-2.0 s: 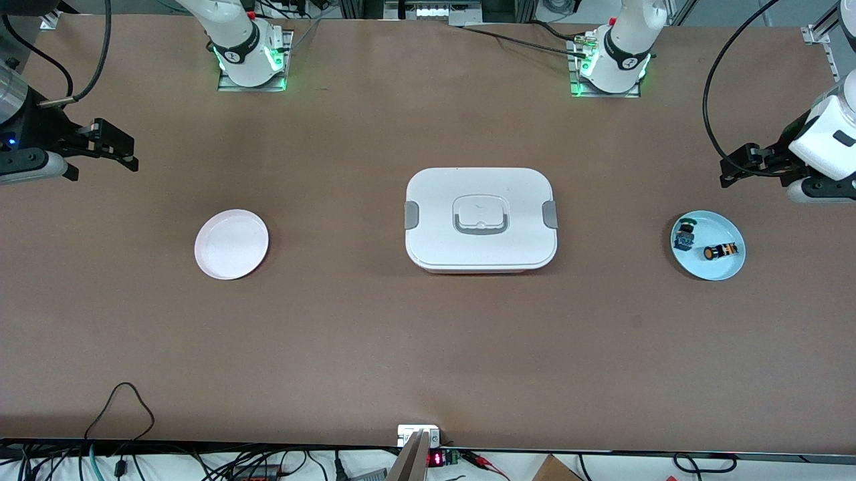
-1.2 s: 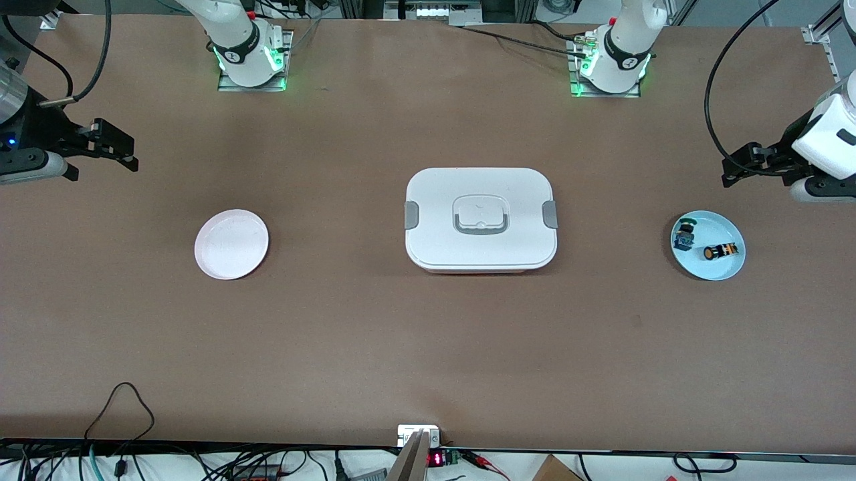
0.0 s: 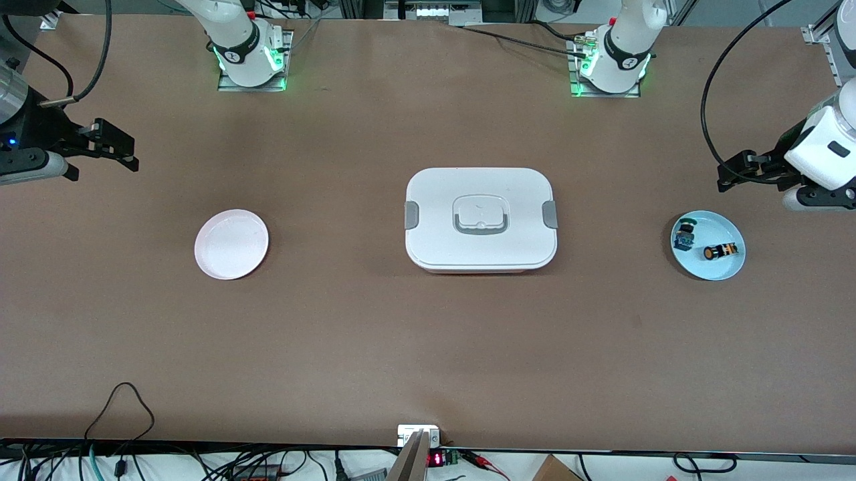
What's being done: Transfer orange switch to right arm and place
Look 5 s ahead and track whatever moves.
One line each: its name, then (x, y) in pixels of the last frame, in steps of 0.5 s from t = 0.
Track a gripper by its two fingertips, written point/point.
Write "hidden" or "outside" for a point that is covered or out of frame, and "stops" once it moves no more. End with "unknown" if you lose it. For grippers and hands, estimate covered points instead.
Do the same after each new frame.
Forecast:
orange and black switch: (721, 251) (721, 251) (721, 251) (721, 251) (721, 251) (721, 251) (721, 251) (721, 251) (721, 251) (724, 246) (713, 222)
robot's left gripper: (721, 187)/(775, 186) (714, 191)/(767, 191) (728, 197)/(777, 193) (752, 223)/(792, 213) (754, 247)/(789, 240) (726, 252)/(760, 246) (714, 253)/(747, 247) (701, 252)/(734, 247) (706, 255)/(731, 252) (713, 248)/(739, 245) (704, 220)/(731, 221)

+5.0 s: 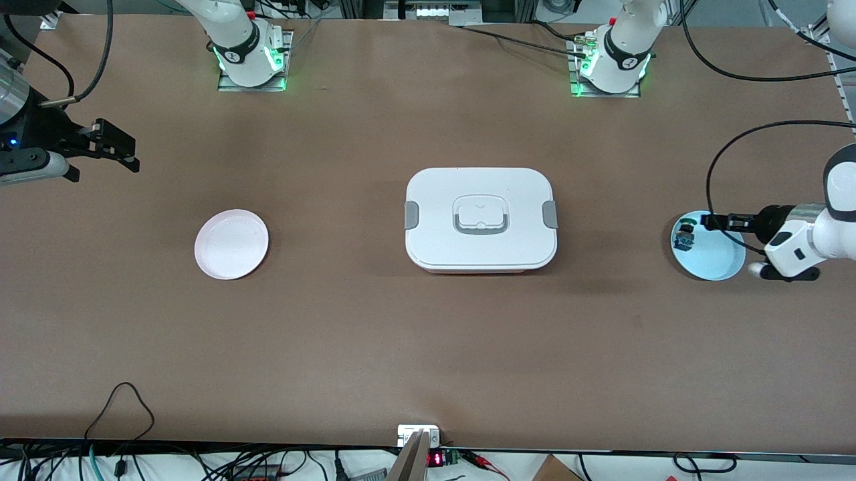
orange and black switch: (713, 222) (668, 223) (621, 222) (566, 217) (510, 212) (461, 204) (438, 192) (426, 184) stops
robot's left gripper: (703, 220)/(729, 221) (651, 214)/(665, 231) (611, 204)/(609, 235) (571, 198)/(566, 233) (494, 200)/(494, 237) (447, 184)/(447, 220) (427, 171)/(427, 208) (416, 165)/(416, 202) stops
robot's right gripper: (80, 177)/(135, 168) (71, 177)/(128, 170) (71, 177)/(128, 170) (78, 180)/(134, 172) (132, 179)/(180, 165) (245, 172)/(268, 149) (307, 198)/(309, 174) (370, 201)/(370, 182) (401, 197)/(403, 179) (419, 191)/(423, 176) (423, 190)/(426, 179)

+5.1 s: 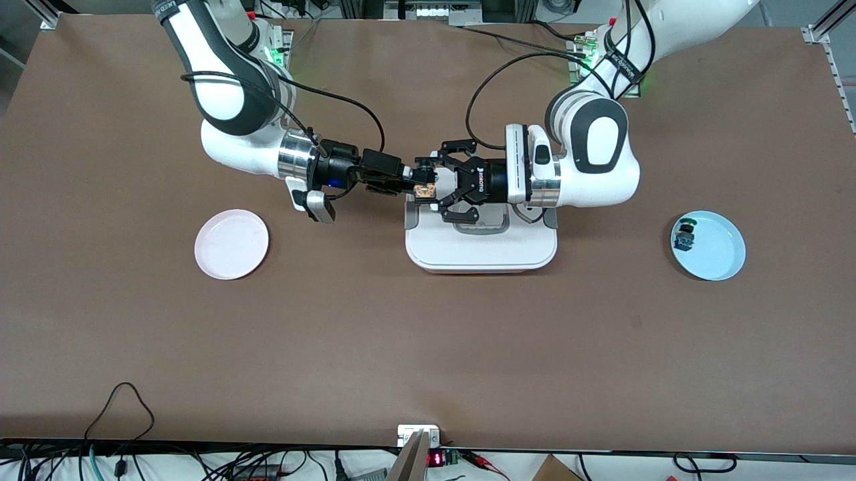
orange and black switch: (425, 183) (425, 183) (425, 183) (420, 185) (389, 191) (326, 193) (251, 190) (209, 194) (203, 205) (203, 216) (215, 226)
robot's left gripper: (414, 164)/(414, 201) (414, 164)/(414, 201) (414, 165)/(414, 202) (418, 161)/(419, 207) (421, 156)/(423, 206) (437, 153)/(437, 202) (471, 142)/(467, 191) (496, 130)/(497, 177) (556, 134)/(576, 172) (631, 158)/(671, 183) (689, 192)/(740, 205)
robot's right gripper: (424, 190)/(427, 179) (430, 186)/(433, 176) (432, 184)/(434, 179) (429, 187)/(430, 181) (407, 194)/(408, 188) (323, 197)/(324, 191) (244, 184)/(252, 178) (190, 197)/(203, 193) (182, 210)/(196, 208) (198, 222)/(212, 221) (210, 231)/(223, 230)

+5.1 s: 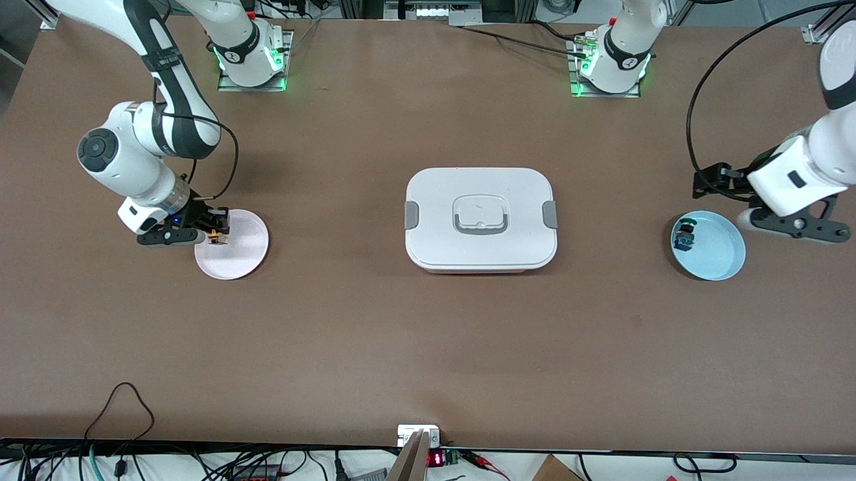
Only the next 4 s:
orange and black switch: (217, 227) (225, 236) (228, 241) stops
robot's left gripper: (696, 193)/(747, 203) (715, 176)/(771, 171) (717, 188)/(772, 188) stops
robot's right gripper: (212, 232)/(224, 231) (219, 241)/(231, 240) (220, 246)/(235, 245) (202, 242)/(236, 240) (172, 212)/(212, 208) (107, 174)/(158, 167) (97, 168)/(148, 162) stops

